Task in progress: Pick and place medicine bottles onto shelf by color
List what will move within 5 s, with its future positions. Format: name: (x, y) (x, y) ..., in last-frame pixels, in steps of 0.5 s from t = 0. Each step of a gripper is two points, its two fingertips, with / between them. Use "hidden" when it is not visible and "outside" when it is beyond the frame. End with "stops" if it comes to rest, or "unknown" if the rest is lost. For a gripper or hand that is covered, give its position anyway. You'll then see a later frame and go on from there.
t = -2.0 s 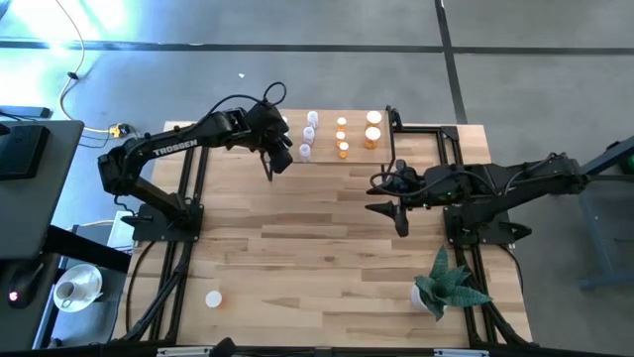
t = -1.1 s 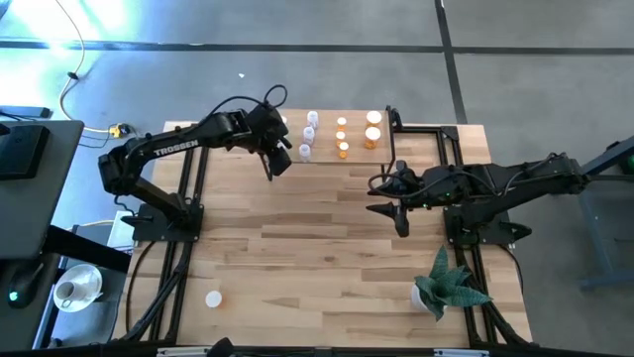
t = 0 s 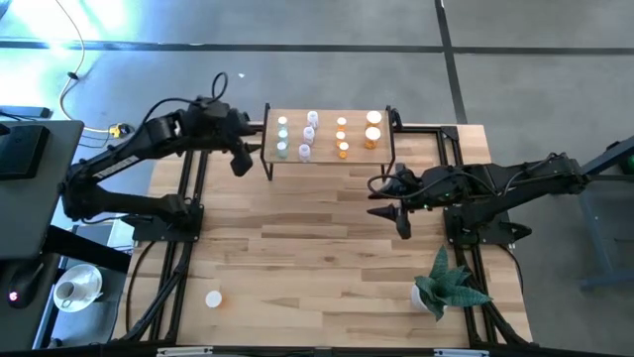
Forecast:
robot's left gripper: (256, 134)/(262, 146) (258, 138)/(263, 149) (271, 151)/(274, 163) (272, 157)/(274, 169) (276, 171)/(276, 184) (280, 184)/(278, 198) (276, 168)/(277, 187) (254, 180)/(251, 200) (234, 222)/(227, 242) (220, 250)/(216, 269) (215, 272)/(213, 291)
robot's right gripper: (367, 210)/(368, 198) (369, 215)/(370, 202) (349, 205)/(351, 193) (327, 219)/(329, 206) (314, 223)/(316, 211) (316, 235)/(317, 218) (319, 249)/(319, 233) stops

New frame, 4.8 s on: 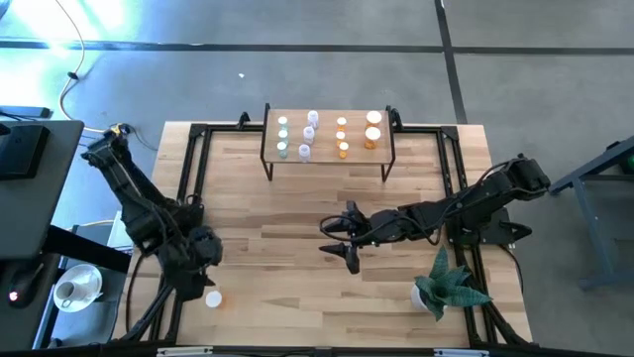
large orange pill bottle with white cap: (216, 299) (216, 299) (216, 299) (216, 299) (216, 299) (216, 299) (216, 299) hidden hidden (295, 254) (303, 253)
robot's left gripper: (217, 266)/(215, 284) (213, 282)/(211, 301) (214, 290)/(212, 310) (216, 289)/(215, 308) (216, 289)/(216, 308) (216, 288)/(217, 307) (216, 291)/(217, 306) (226, 293)/(226, 307) (259, 275)/(258, 289) (285, 252)/(284, 266) (302, 244)/(299, 258)
robot's right gripper: (320, 248)/(321, 232) (320, 248)/(321, 232) (320, 248)/(321, 232) (320, 248)/(322, 232) (320, 248)/(322, 232) (320, 248)/(322, 232) (320, 248)/(322, 233) (325, 266)/(323, 249) (329, 277)/(325, 260) (328, 277)/(323, 255) (321, 266)/(317, 244)

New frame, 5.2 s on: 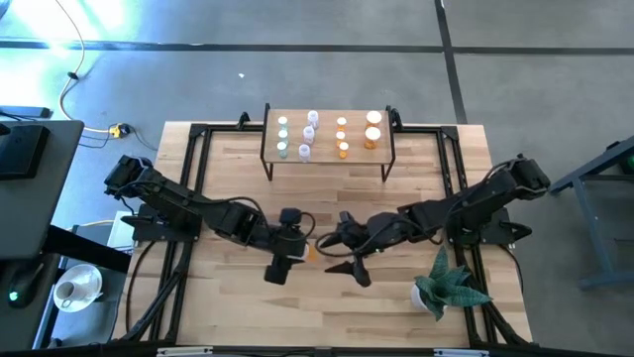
large orange pill bottle with white cap: (308, 253) (314, 254) (318, 251) (320, 247) (322, 246) (323, 245) (321, 244) (325, 234) (343, 200) (375, 164) (378, 163)
robot's left gripper: (307, 245)/(303, 260) (314, 245)/(311, 260) (316, 246)/(313, 261) (319, 239)/(316, 254) (321, 238)/(318, 254) (322, 236)/(319, 254) (313, 232)/(310, 251) (298, 218)/(295, 238) (288, 210)/(287, 229) (287, 198)/(288, 216) (289, 193)/(289, 211)
robot's right gripper: (325, 270)/(321, 248) (322, 272)/(319, 250) (319, 263)/(318, 241) (321, 262)/(320, 244) (321, 257)/(321, 245) (321, 257)/(321, 245) (320, 254)/(321, 242) (321, 244)/(323, 231) (334, 209)/(339, 196) (369, 167)/(379, 158) (371, 167)/(381, 162)

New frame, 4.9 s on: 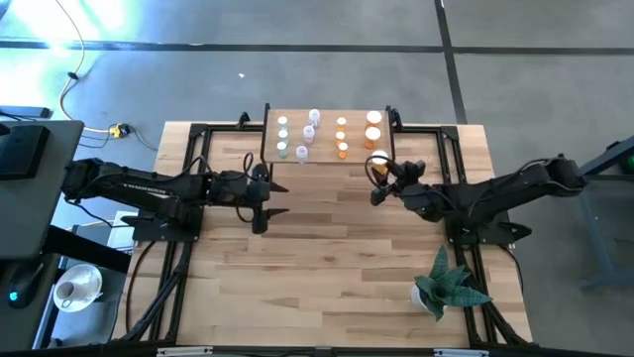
large orange pill bottle with white cap: (379, 164) (373, 159) (369, 155) stops
robot's left gripper: (289, 192)/(289, 209) (289, 194)/(289, 211) (289, 193)/(289, 211) (289, 192)/(289, 209) (289, 192)/(288, 210) (289, 192)/(288, 210) (289, 192)/(288, 210) (288, 192)/(288, 210) (288, 192)/(288, 209) (285, 189)/(285, 206) (273, 172)/(275, 189)
robot's right gripper: (372, 167)/(382, 161) (365, 169)/(375, 164) (361, 156)/(371, 154) (362, 154)/(373, 152) (365, 153)/(376, 151) (362, 155)/(376, 152) (361, 157)/(375, 153) (363, 154)/(377, 151) (366, 154)/(380, 151) (369, 154)/(383, 150) (355, 138)/(368, 128)

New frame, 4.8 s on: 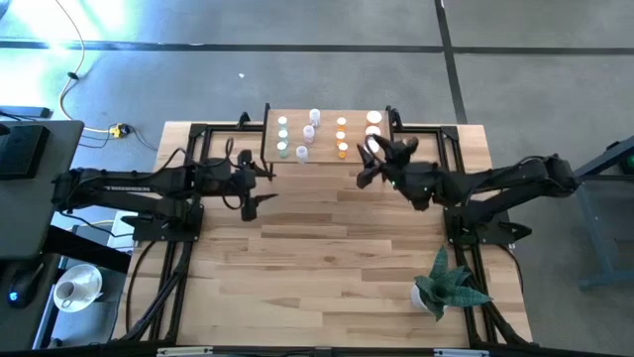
robot's left gripper: (277, 177)/(278, 195) (270, 171)/(273, 188) (271, 172)/(273, 189) (271, 172)/(273, 189) (271, 172)/(273, 189) (271, 172)/(273, 189) (270, 172)/(273, 189) (273, 175)/(275, 192) (273, 174)/(275, 191) (264, 162)/(269, 179) (263, 163)/(269, 179)
robot's right gripper: (358, 144)/(372, 136) (346, 138)/(356, 129) (338, 127)/(348, 120) (335, 144)/(346, 137) (336, 150)/(347, 143) (337, 151)/(349, 144) (336, 154)/(347, 148) (336, 154)/(347, 147) (337, 139)/(349, 132) (314, 124)/(325, 114) (289, 148)/(295, 134)

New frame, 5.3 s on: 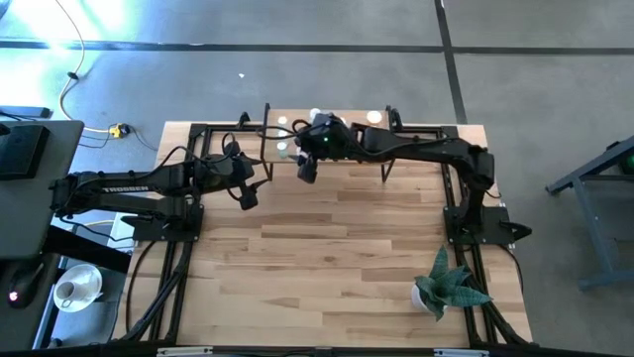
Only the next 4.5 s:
robot's right gripper: (291, 156)/(296, 141) (290, 159)/(294, 144) (296, 155)/(301, 140) (303, 149)/(309, 134) (301, 143)/(308, 129) (314, 108)/(324, 96) (324, 105)/(335, 94) (323, 113)/(334, 103) (323, 112)/(334, 102) (318, 115)/(327, 104)

